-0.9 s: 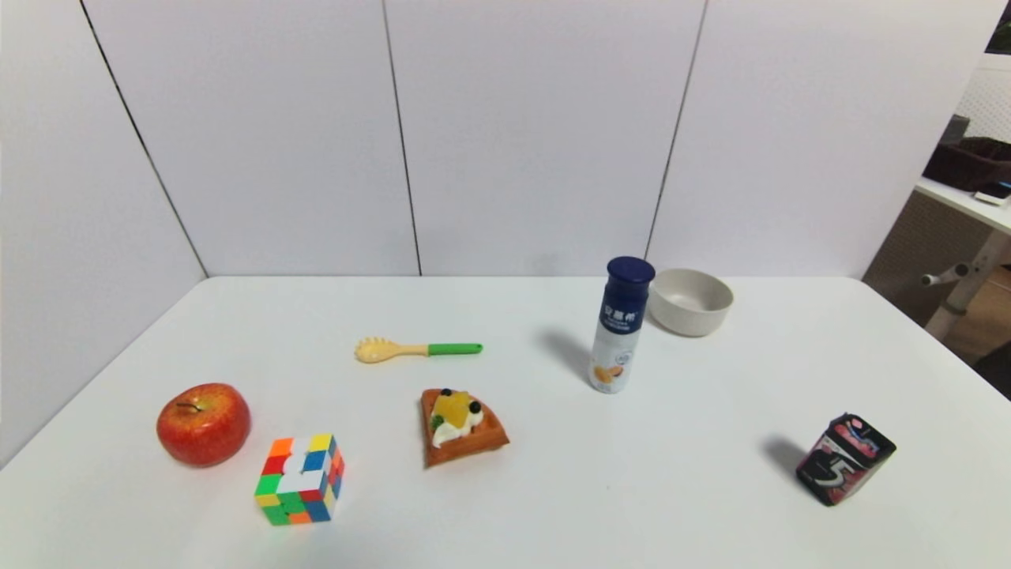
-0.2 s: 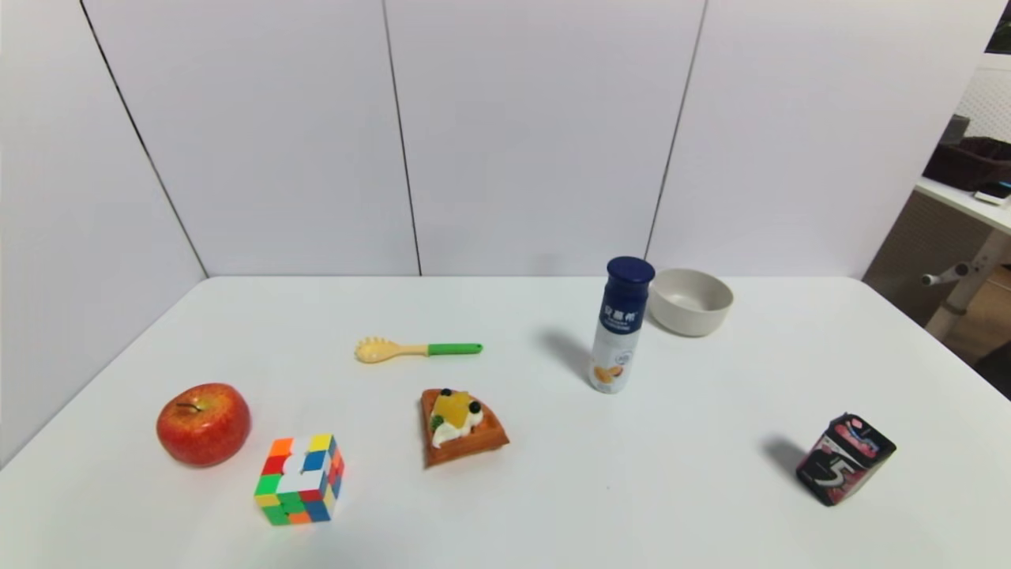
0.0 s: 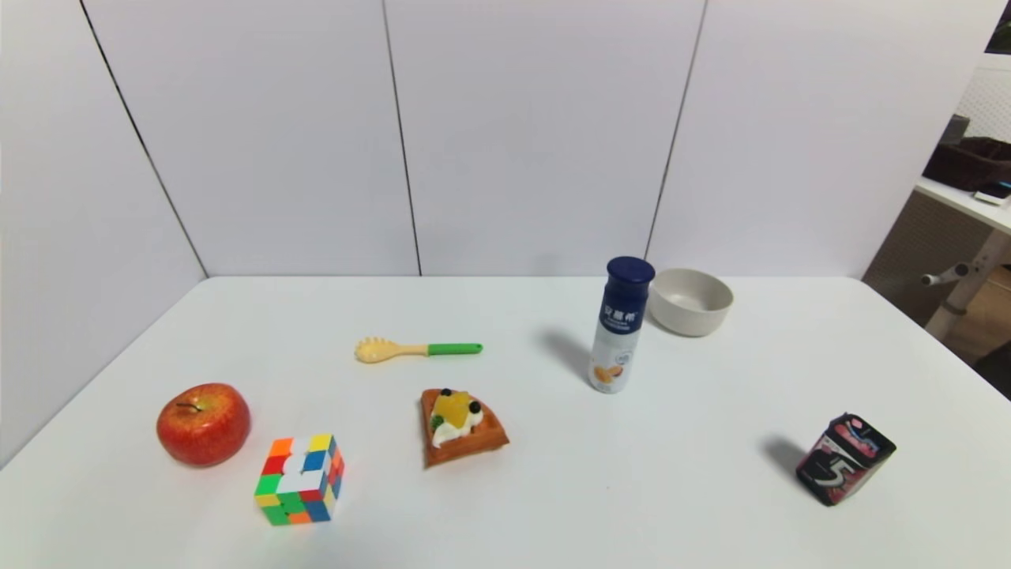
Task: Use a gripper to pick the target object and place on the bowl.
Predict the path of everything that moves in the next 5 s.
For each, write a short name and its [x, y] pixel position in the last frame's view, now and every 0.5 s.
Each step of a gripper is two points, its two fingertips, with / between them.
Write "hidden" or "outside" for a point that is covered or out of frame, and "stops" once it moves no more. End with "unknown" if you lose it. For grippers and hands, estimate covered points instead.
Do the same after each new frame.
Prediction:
black chewing gum box: [845, 460] [845, 460] [845, 460] [845, 460] [845, 460] [845, 460] [848, 457] [848, 438] [818, 354] [766, 260] [723, 263]
robot's right gripper: outside [1009, 438]/outside [897, 364]/[982, 331] [853, 421]/[911, 378] [830, 450]/[882, 412] [828, 469]/[880, 435] [853, 471]/[885, 450] [861, 468]/[883, 452] [836, 370]/[859, 356] [758, 257]/[780, 246] [706, 258]/[726, 247]

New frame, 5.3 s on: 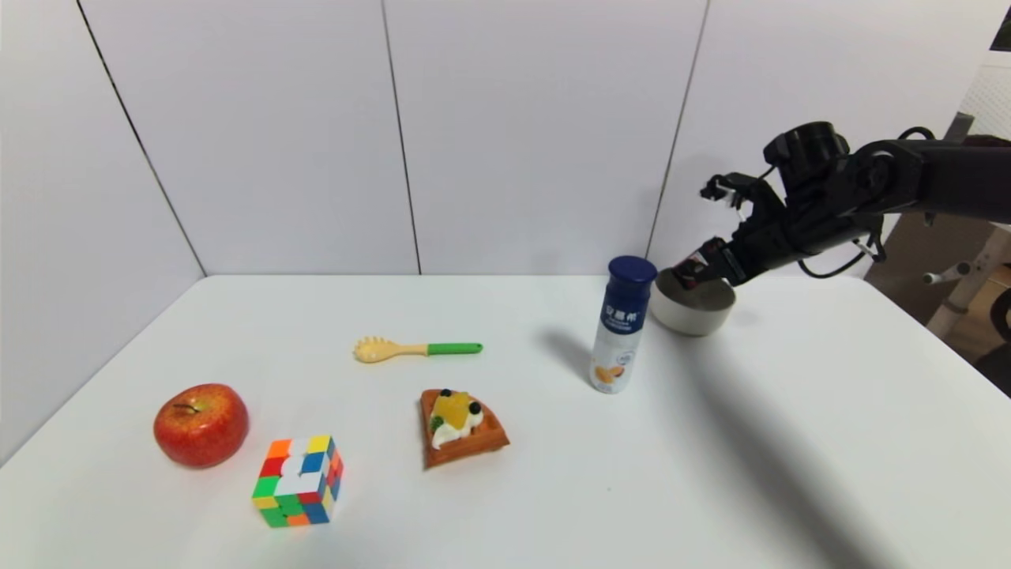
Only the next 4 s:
black chewing gum box: [700, 264] [692, 288] stops
robot's right gripper: [705, 273]/[723, 262] [704, 294]/[732, 277] [716, 275]/[756, 251] [859, 277]/[920, 240] outside [994, 543]/outside [979, 565]/outside outside outside

